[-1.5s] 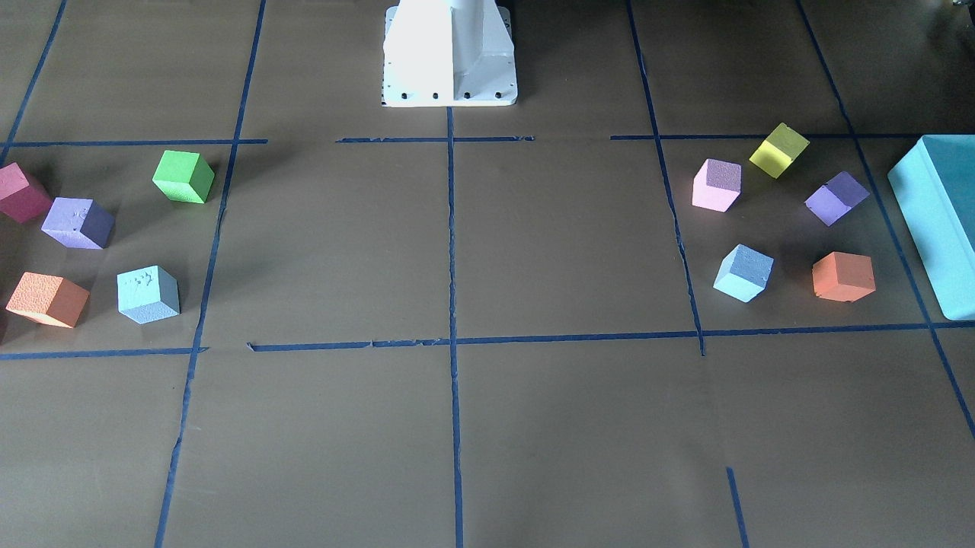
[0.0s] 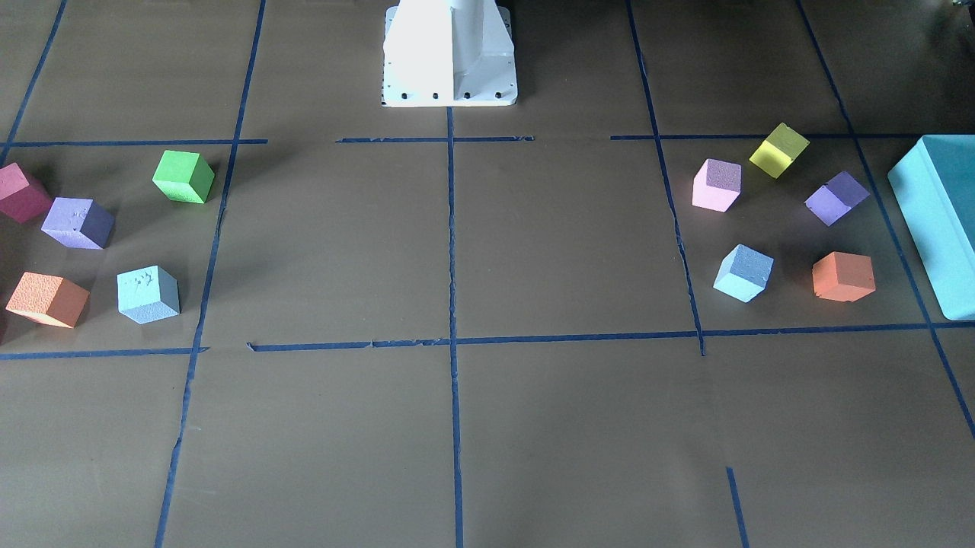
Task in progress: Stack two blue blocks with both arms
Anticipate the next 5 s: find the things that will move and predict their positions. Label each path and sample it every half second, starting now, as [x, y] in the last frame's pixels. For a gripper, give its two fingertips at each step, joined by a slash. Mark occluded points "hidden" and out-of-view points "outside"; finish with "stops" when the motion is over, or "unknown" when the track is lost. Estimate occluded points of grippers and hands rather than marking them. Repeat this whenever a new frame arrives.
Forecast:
robot's left gripper: outside outside outside outside/[970, 187] stops
robot's right gripper: outside outside outside [24, 241]/outside [140, 259]/[75, 269] [172, 276]/[110, 291] [169, 281]/[108, 298] [174, 294]/[115, 310] [173, 292]/[114, 307] [170, 293]/[131, 304] [179, 284]/[143, 293]

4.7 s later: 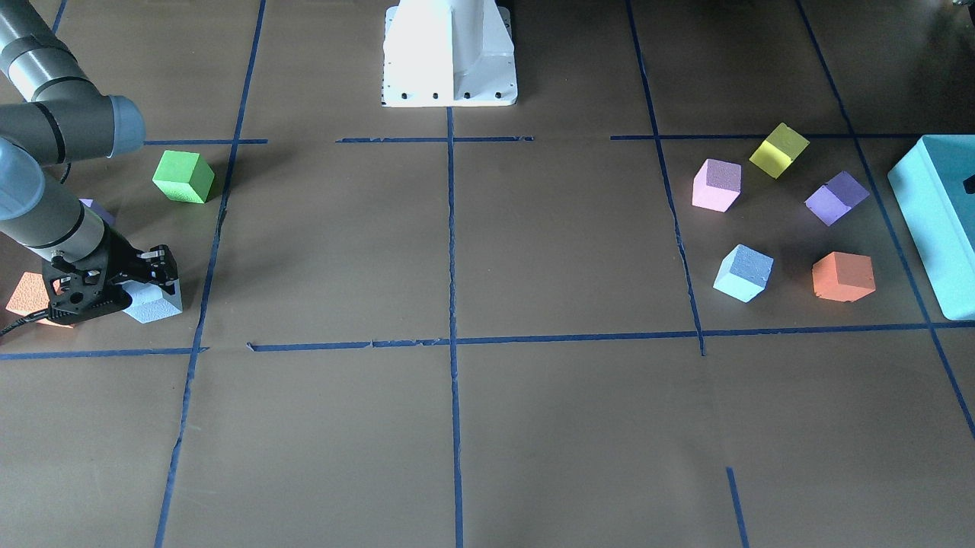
light blue block: [151, 294] hidden hidden hidden hidden hidden hidden [451, 263] stops
robot's left gripper: outside/[971, 190] outside/[971, 190] outside/[971, 190] outside/[971, 191] outside/[971, 191] outside/[971, 191] outside/[971, 191] outside/[970, 192] [964, 209]/[906, 194] [867, 230]/[808, 206] [811, 264]/[759, 239]
robot's right gripper: [171, 292]/[134, 302] [210, 277]/[172, 287] [354, 271]/[318, 275] [444, 266]/[410, 265] [464, 267]/[432, 265] [465, 266]/[433, 264] [471, 263]/[428, 261] [480, 261]/[426, 260] [474, 260]/[416, 258] [396, 243]/[330, 240] [295, 222]/[223, 223]

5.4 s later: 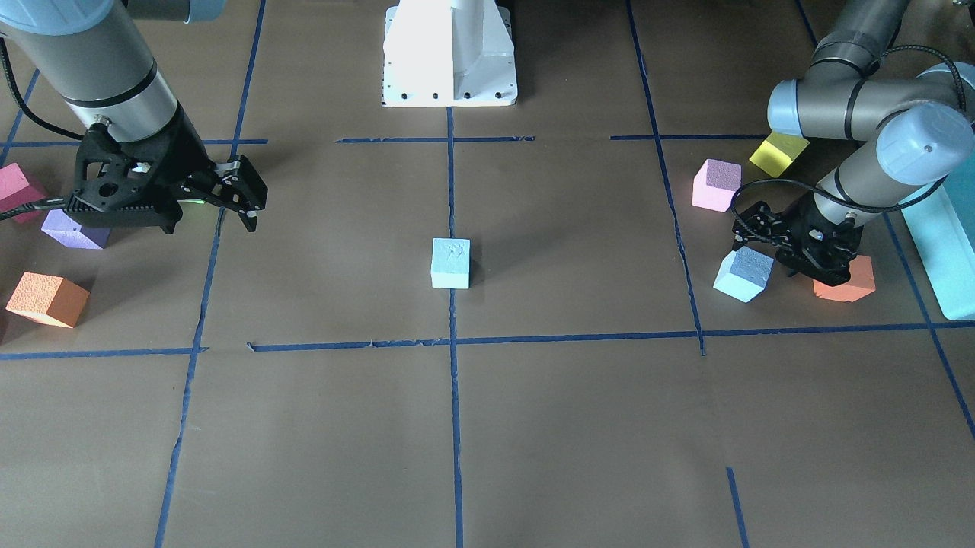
light blue block: [743, 272] [743, 272] [743, 272] [743, 273] [741, 272] [717, 258] [683, 245] [597, 234] [511, 224] [475, 227] [464, 236]
robot's left gripper: [787, 273]/[737, 249] [782, 280]/[732, 257] [766, 283]/[718, 261] [764, 283]/[717, 261] [768, 285]/[725, 267] [751, 265]/[721, 255] [699, 245]/[665, 238] [555, 223]/[521, 221] [490, 218]/[457, 216] [464, 232]/[431, 229] [464, 243]/[432, 241]
robot's right gripper: [251, 226]/[176, 228] [228, 230]/[151, 233] [206, 229]/[128, 233] [184, 230]/[104, 234] [176, 231]/[95, 235] [143, 234]/[60, 240] [12, 236]/outside outside outside outside outside

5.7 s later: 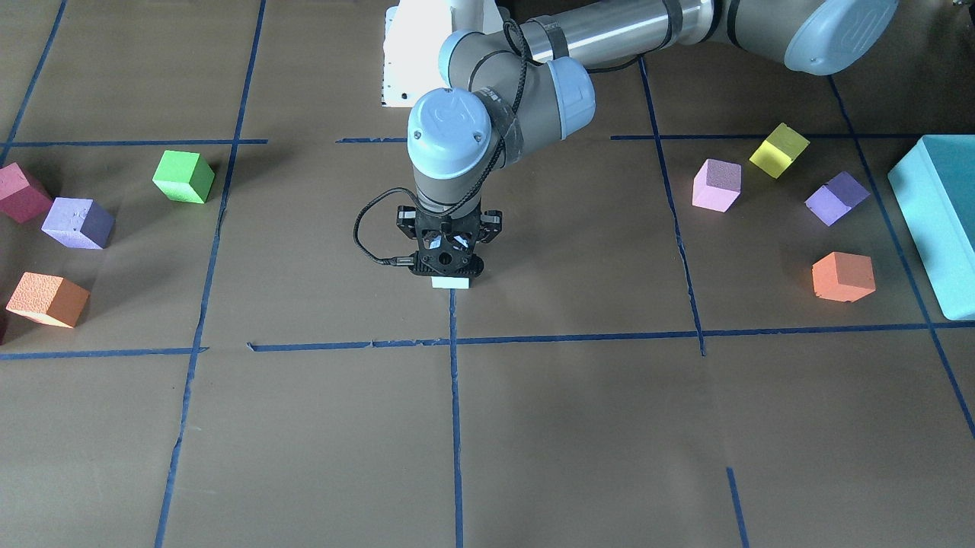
robot's left gripper: [465, 246]/[433, 244] [467, 248]/[435, 246] [475, 248]/[425, 245] [480, 247]/[422, 243] [520, 227]/[457, 224] [645, 212]/[581, 207] [806, 203]/[739, 196] outside/[937, 181] outside stops

